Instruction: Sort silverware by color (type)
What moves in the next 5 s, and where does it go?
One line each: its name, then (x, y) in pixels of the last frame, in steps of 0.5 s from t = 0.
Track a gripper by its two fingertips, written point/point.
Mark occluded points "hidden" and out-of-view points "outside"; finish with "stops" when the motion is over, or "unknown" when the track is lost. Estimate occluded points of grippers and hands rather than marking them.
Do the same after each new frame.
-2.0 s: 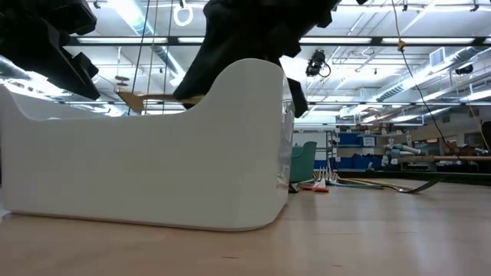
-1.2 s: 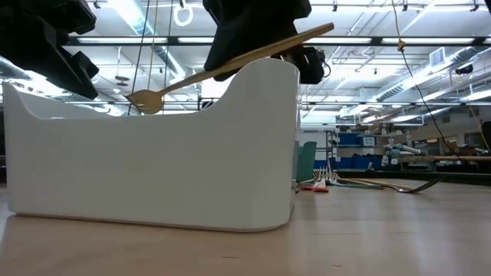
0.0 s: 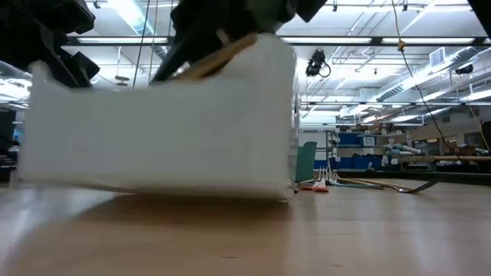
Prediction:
white plastic bin: (160, 130) (177, 148) (187, 159) stops
gold fork: (184, 79) (201, 113) (211, 134) stops
robot's left gripper: (94, 98)/(77, 89) (90, 100)/(73, 90) (90, 98)/(72, 88) (93, 93)/(75, 81) (102, 89)/(88, 77) (129, 85)/(113, 74) (161, 81)/(146, 72) (203, 90)/(187, 84) (211, 127)/(186, 122) (221, 138)/(197, 133) (214, 167)/(188, 166)
robot's right gripper: (162, 88)/(171, 98) (181, 103)/(190, 112) (214, 96)/(221, 103) (211, 88)/(225, 103) (214, 88)/(233, 106) (247, 99)/(259, 109) (273, 69)/(279, 75) (325, 74)/(325, 74) (351, 74)/(353, 77) (333, 73)/(339, 79) (329, 68)/(335, 75)

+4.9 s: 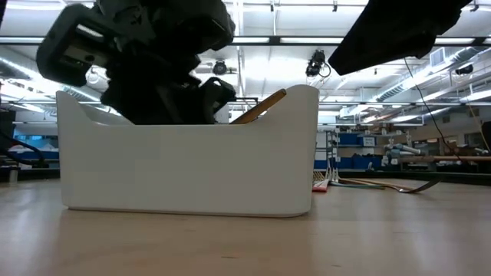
white plastic bin: (187, 159) (187, 159) (181, 159) (176, 159) (161, 159) stops
gold fork: (211, 134) (216, 134) (219, 134) (215, 120) (202, 125) (192, 143) stops
robot's left gripper: (216, 159)/(190, 158) (207, 172)/(195, 172) (203, 161)/(198, 161) (207, 137)/(203, 136) (195, 140)/(193, 140) (196, 143)/(191, 142) (199, 142)/(192, 139) (207, 121)/(199, 123) (199, 108)/(191, 108) (223, 98)/(217, 97) (219, 121)/(213, 121)
robot's right gripper: (330, 69)/(336, 76) (328, 66)/(334, 73) (327, 65)/(333, 72) (327, 65)/(333, 72) (326, 64)/(332, 72) (326, 64)/(332, 72) (327, 65)/(333, 72) (343, 107)/(345, 108) (372, 152)/(370, 149) (375, 155)/(369, 151) (368, 134)/(363, 132)

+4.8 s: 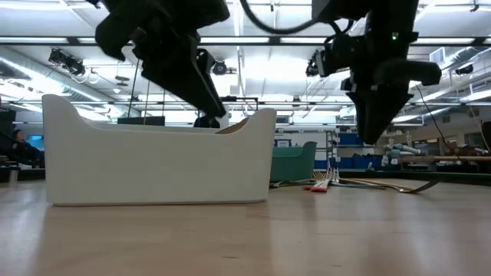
gold fork: (362, 182) (362, 182) (362, 182) (362, 182) (364, 182) (400, 182) (399, 166) (369, 139) (345, 112) (329, 111) (321, 115)
black fork: (387, 186) (387, 186) (387, 186) (387, 186) (387, 186) (357, 186) stops
red-handled fork: (315, 183) (315, 183) (315, 183) (315, 183) (315, 183) (313, 184) (305, 186) stops
teal-handled fork: (344, 185) (344, 185) (344, 185) (342, 185) (341, 185) (325, 184) (321, 184) stops
robot's left gripper: (222, 116)/(216, 115) (204, 122)/(198, 122) (203, 101)/(198, 103) (203, 102)/(198, 103) (203, 102)/(199, 103) (204, 101)/(200, 102) (239, 85)/(239, 84) (255, 86)/(253, 88) (268, 67)/(267, 69) (276, 59)/(274, 63) (260, 87)/(252, 99)
robot's right gripper: (369, 144)/(364, 142) (372, 135)/(368, 135) (357, 167)/(360, 166) (350, 178)/(357, 175) (360, 186)/(364, 184) (369, 186)/(370, 186) (363, 166)/(363, 166) (331, 140)/(331, 141) (304, 103)/(304, 104) (290, 105)/(290, 106) (277, 104)/(277, 105)

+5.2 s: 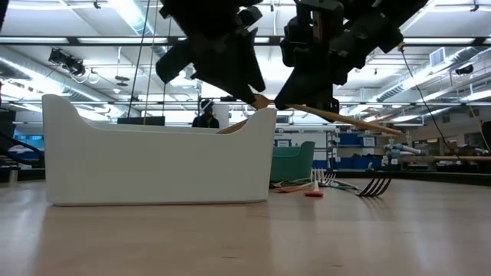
gold fork: (321, 113) (315, 107) (303, 105) (262, 84) (236, 75) (216, 74) (216, 80) (199, 113) (189, 132) (189, 140) (190, 139)
robot's left gripper: (262, 91)/(253, 103) (256, 103)/(255, 105) (249, 107)/(248, 108) (216, 87)/(216, 88) (189, 79)/(189, 79) (165, 90)/(165, 91) (172, 88)/(171, 88) (149, 130)/(149, 131) (146, 141)/(142, 146) (208, 127)/(210, 129) (230, 137)/(232, 138)
robot's right gripper: (277, 104)/(277, 105) (276, 101)/(276, 102) (277, 90)/(277, 98) (287, 64)/(288, 77) (294, 29)/(294, 41) (300, 30)/(300, 43) (301, 54)/(299, 67) (300, 59)/(298, 72) (300, 59)/(298, 73) (300, 59)/(298, 73) (303, 62)/(300, 75)

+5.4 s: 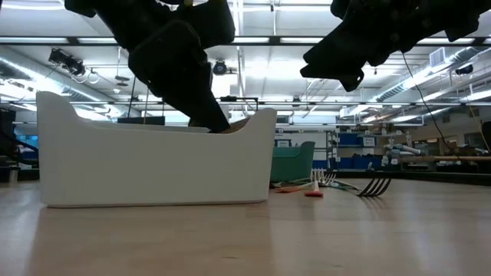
white plastic bin: (156, 159) (147, 159) (142, 159) (136, 159) (131, 159) stops
gold fork: (189, 143) (182, 143) (178, 143) (174, 143) stops
gold fork: (191, 139) (196, 119) (191, 120) (179, 130) (169, 138) stops
robot's left gripper: (229, 134)/(229, 134) (223, 118)/(222, 118) (215, 122)/(213, 122) (209, 126)/(203, 125) (211, 110)/(204, 107) (237, 100)/(234, 101) (246, 104)/(244, 108) (246, 123)/(242, 128) (258, 122)/(257, 126) (257, 128)/(254, 131) (254, 129)/(253, 132)
robot's right gripper: (304, 62)/(301, 75) (305, 62)/(302, 75) (310, 57)/(306, 72) (310, 58)/(306, 72) (316, 77)/(313, 89) (336, 126)/(336, 131) (341, 142)/(341, 142) (338, 145)/(342, 145) (330, 168)/(339, 168) (323, 171)/(333, 172) (322, 173)/(332, 173)

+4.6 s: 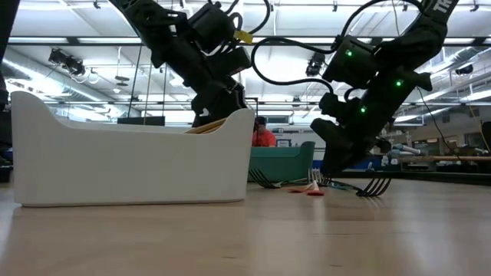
black fork: (361, 188) (361, 188) (361, 188) (361, 188) (369, 188) (379, 188) (389, 189) (400, 187) stops
red-handled fork: (308, 186) (308, 186) (308, 186) (308, 186) (317, 186) (327, 186) (338, 186) (330, 185) (318, 185) (323, 186) (323, 185)
robot's left gripper: (257, 128)/(255, 130) (254, 130)/(252, 132) (250, 120)/(246, 120) (229, 127)/(225, 128) (209, 100)/(204, 99) (194, 106)/(188, 104) (185, 107)/(176, 106) (173, 112)/(161, 111) (170, 114)/(159, 113) (166, 118)/(154, 117) (160, 109)/(147, 107)
robot's right gripper: (322, 172)/(332, 172) (321, 173)/(331, 174) (299, 147)/(306, 150) (307, 160)/(315, 160) (314, 161)/(321, 161) (311, 184)/(320, 182) (319, 184)/(323, 183) (315, 181)/(316, 181) (293, 163)/(297, 163) (288, 182)/(296, 182) (301, 190)/(304, 189)

